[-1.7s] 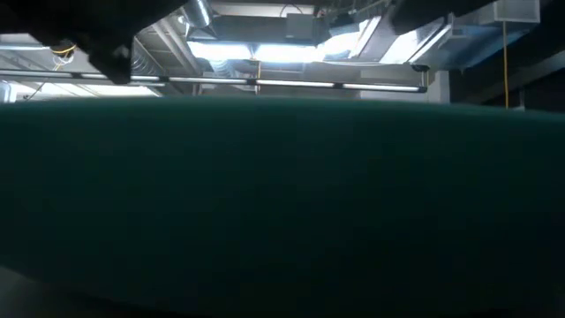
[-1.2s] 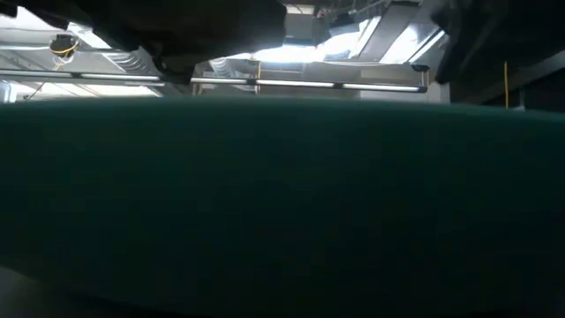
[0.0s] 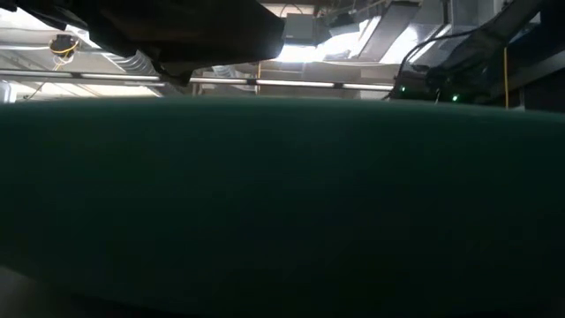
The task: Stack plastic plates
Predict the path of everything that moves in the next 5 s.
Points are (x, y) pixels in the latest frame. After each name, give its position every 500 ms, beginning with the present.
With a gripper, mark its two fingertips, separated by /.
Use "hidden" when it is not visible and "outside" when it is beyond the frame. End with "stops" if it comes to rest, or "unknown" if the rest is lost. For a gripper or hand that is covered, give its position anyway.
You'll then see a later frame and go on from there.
transparent orange plate: hidden hidden hidden hidden (322, 117) (329, 87) (319, 69) (290, 72) hidden hidden hidden
left gripper: (279, 56)/(284, 23) (279, 56)/(284, 23) (279, 56)/(284, 23) (279, 56)/(284, 23) (279, 50)/(284, 18) outside outside outside outside (208, 32)/(208, 16) (212, 46)/(212, 30)
right gripper: (415, 159)/(406, 141) (412, 164)/(406, 151) (410, 166)/(405, 157) (407, 156)/(402, 150) (377, 111)/(375, 105) (391, 68)/(387, 59) (398, 51)/(393, 39) (379, 64)/(370, 48) (344, 56)/(334, 36) (335, 115)/(334, 99) (366, 150)/(358, 133)

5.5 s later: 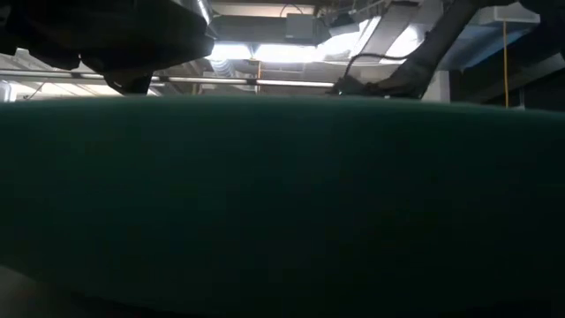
left gripper: (211, 55)/(214, 39) (211, 57)/(214, 41) (212, 58)/(214, 42) (215, 62)/(215, 46) outside outside outside (221, 31)/(217, 22) (163, 133)/(146, 133) (163, 155)/(137, 155) (154, 168)/(128, 168)
right gripper: (375, 168)/(369, 155) (368, 166)/(365, 159) (351, 147)/(347, 138) (328, 88)/(318, 74) (342, 79)/(333, 62) (356, 71)/(348, 51) (408, 22)/(401, 9) (488, 60)/(475, 31) (503, 133)/(490, 119) (508, 141)/(494, 128) (508, 141)/(494, 128)

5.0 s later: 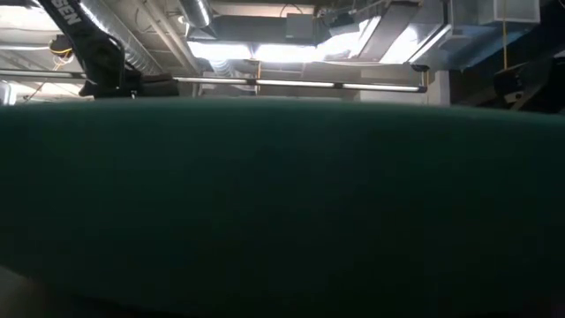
opaque green plate: (296, 207) (296, 207) (296, 207) (294, 207) (284, 208) stops
left gripper: (154, 168)/(128, 168) (156, 159)/(148, 159) (195, 104)/(189, 102) (217, 39)/(223, 27) (216, 101)/(223, 89) (210, 61)/(219, 49) (206, 80)/(210, 73) (180, 90)/(181, 84) (165, 91)/(165, 85) (153, 94)/(153, 89) (155, 102)/(155, 97)
right gripper: (508, 141)/(494, 128) (508, 141)/(494, 128) (507, 141)/(494, 129) (502, 140)/(494, 129) (498, 132)/(492, 123) (483, 124)/(478, 116) (413, 92)/(411, 86) (382, 93)/(381, 88) (407, 104)/(406, 98) (427, 112)/(427, 107) (432, 110)/(431, 105)

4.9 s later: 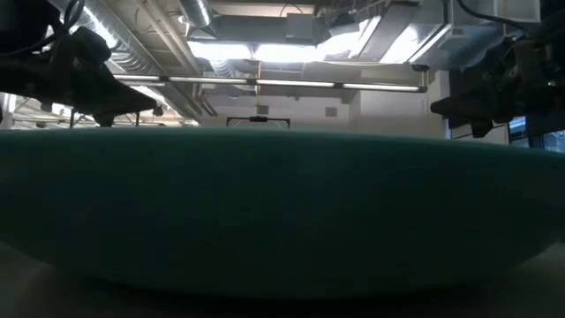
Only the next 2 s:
left gripper: (155, 106)/(155, 101) (152, 88)/(152, 83) stops

